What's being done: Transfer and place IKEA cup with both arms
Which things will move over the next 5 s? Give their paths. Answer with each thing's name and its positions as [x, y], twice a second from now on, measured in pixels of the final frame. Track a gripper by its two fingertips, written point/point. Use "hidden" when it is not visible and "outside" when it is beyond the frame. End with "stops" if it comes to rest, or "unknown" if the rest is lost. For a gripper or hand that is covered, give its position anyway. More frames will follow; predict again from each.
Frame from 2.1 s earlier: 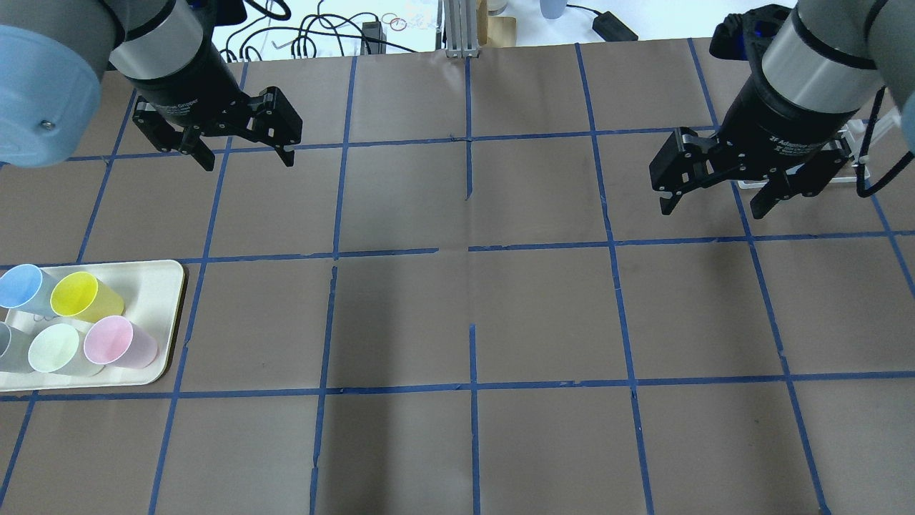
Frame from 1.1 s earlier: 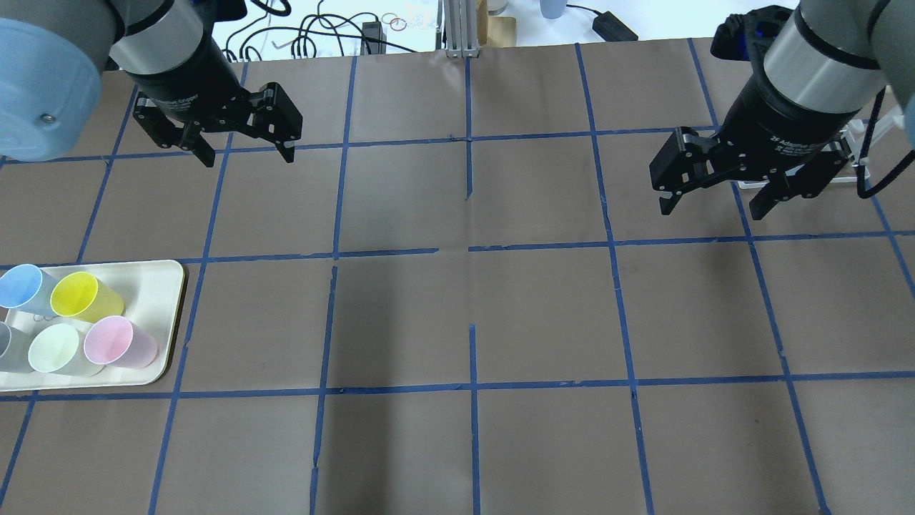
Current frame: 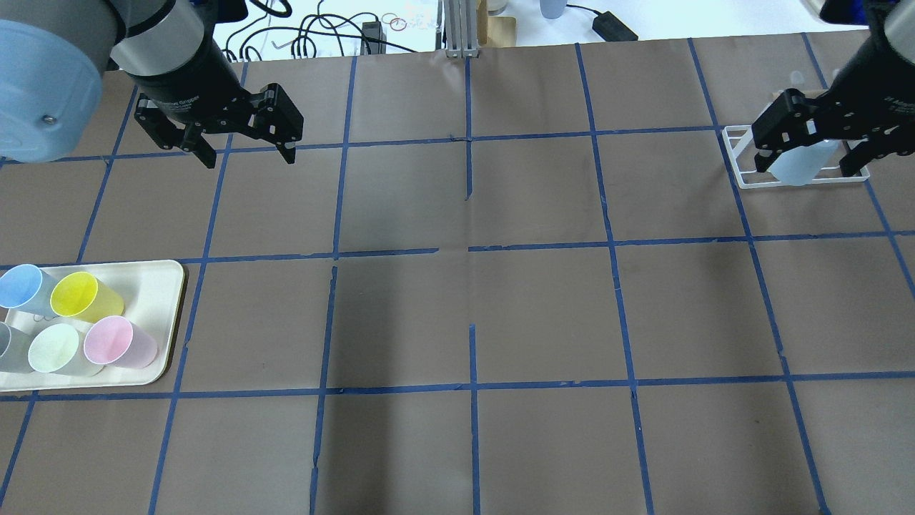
light blue cup: [801, 157] [801, 157] [801, 157] [801, 157] [801, 157] [801, 157] [802, 157] [800, 152] [795, 137] [790, 122] [738, 108]
robot's right gripper: [763, 164]/[842, 169] [812, 148]/[881, 146] [814, 145]/[876, 139] [800, 150]/[858, 144] [791, 152]/[847, 146] [787, 152]/[841, 145] [792, 153]/[831, 148] [799, 147]/[839, 142] [822, 127]/[865, 120] [841, 113]/[888, 103] [725, 107]/[765, 95]

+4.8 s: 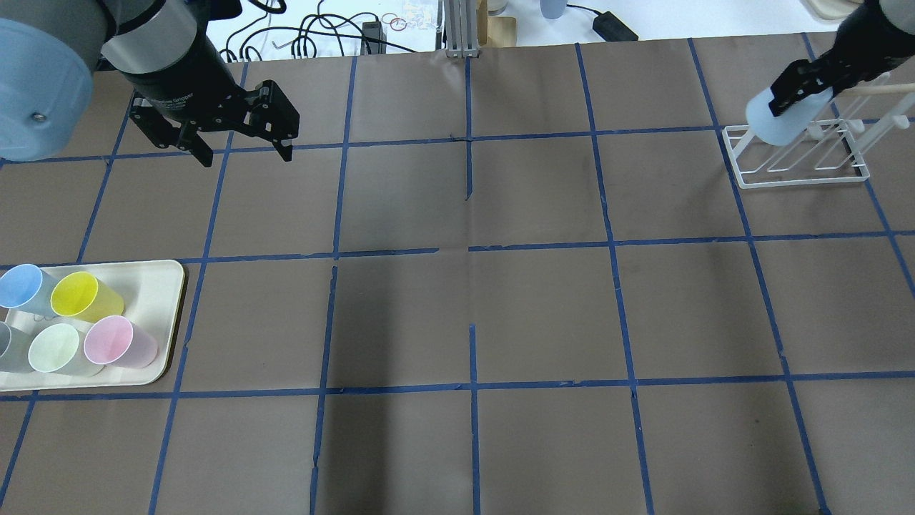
light blue cup: [786, 112] [638, 99] [526, 62] [474, 45] [457, 62] [441, 77] [431, 79] [423, 83] [420, 86] [420, 87] [401, 98]
robot's left gripper: [214, 160]/[285, 154] [224, 165]/[292, 152] [249, 166]/[304, 137] [294, 142]/[328, 96] [333, 86]/[348, 19] [373, 67]/outside [394, 84]/[408, 14] [400, 82]/[413, 22] [408, 72]/[415, 42] [409, 66]/[412, 55] [410, 62]/[411, 60]
robot's right gripper: [774, 108]/[816, 97] [626, 101]/[660, 95] [508, 48]/[534, 71] [478, 14]/[482, 64] [473, 47]/[468, 98] [452, 56]/[448, 110] [446, 55]/[443, 111] [431, 64]/[429, 119] [430, 64]/[429, 119] [430, 62]/[428, 117] [433, 57]/[431, 120]

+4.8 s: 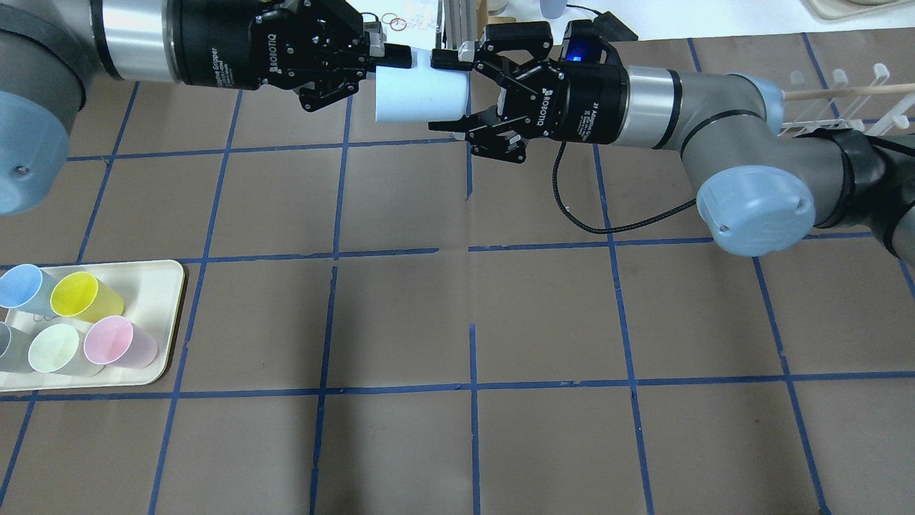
light blue cup: [420, 87] [362, 120] [303, 153] [244, 186] [176, 225] [128, 259] [130, 276] [134, 284] stops
robot's left gripper: [410, 62]/[411, 60] [408, 62]/[408, 60] [366, 107]/[367, 105] [260, 171]/[261, 170] [168, 225]/[170, 225] [145, 252]/[147, 252] [144, 271]/[146, 271] [152, 278]/[153, 278] [152, 275]/[163, 276] [132, 260]/[176, 262] [168, 207]/[219, 204]
robot's right gripper: [431, 61]/[428, 117] [448, 44]/[443, 123] [492, 26]/[494, 102] [517, 101]/[549, 154] [572, 159]/[627, 187] [613, 171]/[679, 194] [609, 191]/[683, 206] [639, 190]/[718, 198] [642, 189]/[720, 195] [628, 198]/[705, 206] [630, 199]/[707, 206]

